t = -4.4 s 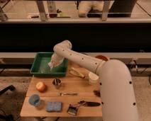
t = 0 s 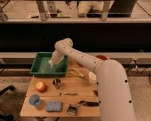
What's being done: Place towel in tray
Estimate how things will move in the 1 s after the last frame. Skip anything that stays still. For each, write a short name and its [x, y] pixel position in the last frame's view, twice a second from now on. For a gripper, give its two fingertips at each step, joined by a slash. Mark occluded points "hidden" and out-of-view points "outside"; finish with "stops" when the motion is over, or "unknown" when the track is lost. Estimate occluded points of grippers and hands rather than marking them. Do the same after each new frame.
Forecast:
robot's right gripper: [55, 63]/[52, 61] [55, 63]/[52, 61] [57, 64]/[49, 59]

